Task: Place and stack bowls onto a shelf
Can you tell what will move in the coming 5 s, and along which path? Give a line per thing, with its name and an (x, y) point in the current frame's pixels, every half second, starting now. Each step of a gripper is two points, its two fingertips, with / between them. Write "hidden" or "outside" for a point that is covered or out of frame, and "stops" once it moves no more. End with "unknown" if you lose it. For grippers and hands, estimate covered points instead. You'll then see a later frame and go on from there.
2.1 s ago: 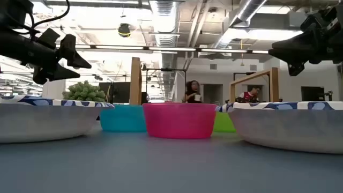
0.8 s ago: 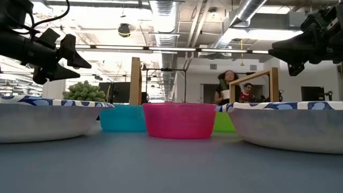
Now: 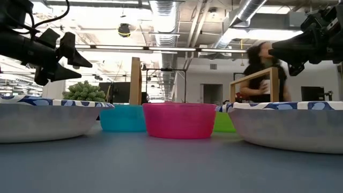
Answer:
robot's left gripper: (81, 74)/(90, 64) (80, 74)/(90, 64) (81, 76)/(90, 62) (80, 76)/(89, 62) (92, 36)/(88, 15) (87, 13)/outside (101, 6)/outside (103, 7)/outside (103, 11)/outside stops
robot's right gripper: (271, 49)/(268, 55) (268, 52)/(266, 56) (268, 53)/(266, 55) (268, 44)/(266, 51) outside/(278, 5) outside/(281, 5) (280, 18)/(282, 25) (333, 50)/(331, 59) outside outside outside

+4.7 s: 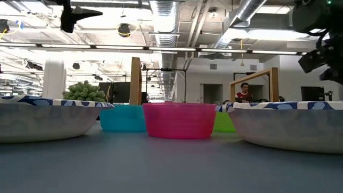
blue-patterned paper bowl: hidden (341, 107) (320, 70) (295, 23) (250, 39) (212, 69) (219, 94) (223, 104) hidden hidden hidden
robot's left gripper: (102, 13)/outside (102, 13)/outside (102, 13)/outside (102, 13)/outside (102, 14)/outside (102, 20)/outside (100, 25)/(104, 4) stops
robot's right gripper: outside outside outside (312, 21)/(312, 21) (231, 27)/(231, 27) (211, 63)/(211, 63) (217, 90)/(216, 90) (219, 94)/(219, 94) (218, 94)/(217, 95) (211, 74)/(211, 78) (241, 20)/(242, 34)

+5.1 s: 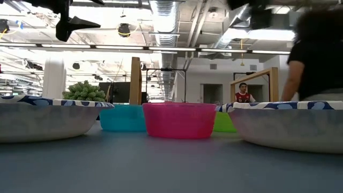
blue-patterned paper bowl: hidden hidden hidden hidden hidden hidden (221, 2) (209, 37) (214, 82) (219, 96) (220, 99)
robot's left gripper: (101, 25)/(104, 5) (101, 25)/(104, 4) (100, 27)/(104, 7) (99, 31)/(103, 12) (99, 31)/(103, 12) (98, 32)/(103, 13) (98, 34)/(103, 15) (97, 36)/(102, 18) (95, 39)/(102, 22) stops
robot's right gripper: (266, 12)/(266, 28) outside outside outside outside outside outside (210, 44)/(210, 44) (216, 87)/(216, 87) (219, 94)/(219, 94) (220, 93)/(220, 93)

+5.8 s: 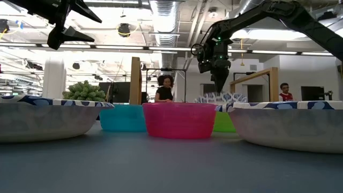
blue-patterned paper bowl: (303, 127) (303, 127) (303, 127) (303, 127) (302, 108) (301, 103) (303, 127) (306, 125) (305, 92) (224, 36) (212, 63)
robot's left gripper: (95, 40)/(101, 23) (95, 40)/(101, 23) (93, 43)/(99, 25) (91, 47)/(96, 30) (89, 49)/(96, 32) (89, 49)/(96, 32) (90, 49)/(96, 33) (89, 50)/(96, 33) stops
robot's right gripper: (220, 93)/(219, 94) (211, 75)/(212, 79) (220, 29)/(217, 43) (275, 55)/(263, 69) (279, 108)/(267, 115) (283, 117)/(273, 122) (272, 108)/(262, 115) (268, 112)/(265, 114) (290, 84)/(289, 84) (227, 31)/(227, 32) (216, 56)/(216, 56)

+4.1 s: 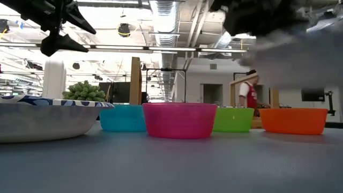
blue-patterned paper bowl: (300, 60) (205, 30) (214, 71) (220, 96) (224, 108) (225, 112) stops
blue-patterned paper bowl: (41, 118) (41, 118) (41, 118) (41, 118) (41, 118) (41, 118) (41, 118) (41, 118) (42, 117) (61, 68) (118, 14)
robot's left gripper: (89, 50)/(96, 33) (89, 51)/(96, 35) (88, 51)/(96, 35) (88, 52)/(96, 36) (88, 52)/(96, 36) (86, 56)/(93, 38) (51, 88)/(58, 69) (42, 108)/(45, 93) (30, 122)/(32, 117) (50, 79)/(50, 79) (103, 15)/(103, 15)
robot's right gripper: (290, 67)/(290, 67) (219, 33)/(219, 33) (219, 65)/(219, 65) (226, 89)/(226, 89) (230, 93)/(230, 94) (210, 71)/(211, 73) (188, 36)/(187, 41) (188, 34)/(187, 39) (191, 35)/(190, 40) (195, 31)/(194, 37) outside/(195, 9)

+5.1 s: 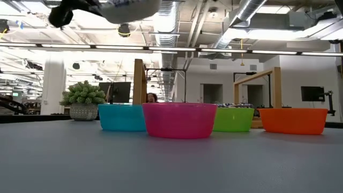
blue-patterned paper bowl: (130, 6) (147, 9) (147, 11) (147, 9) (148, 7) (164, 15) (185, 26) (213, 57) (223, 79) (223, 87) (223, 90)
robot's left gripper: (108, 14)/(108, 14) (123, 12)/(123, 12) (124, 10)/(124, 10) (125, 9)/(125, 9) (124, 10)/(124, 10) (124, 10)/(125, 9) (122, 14)/(131, 3) (120, 18)/(130, 6) stops
robot's right gripper: outside outside outside outside outside/(170, 1) outside (193, 11)/(193, 11) (221, 49)/(222, 49) (229, 71)/(229, 71) (230, 78)/(230, 79) (229, 81)/(229, 81)

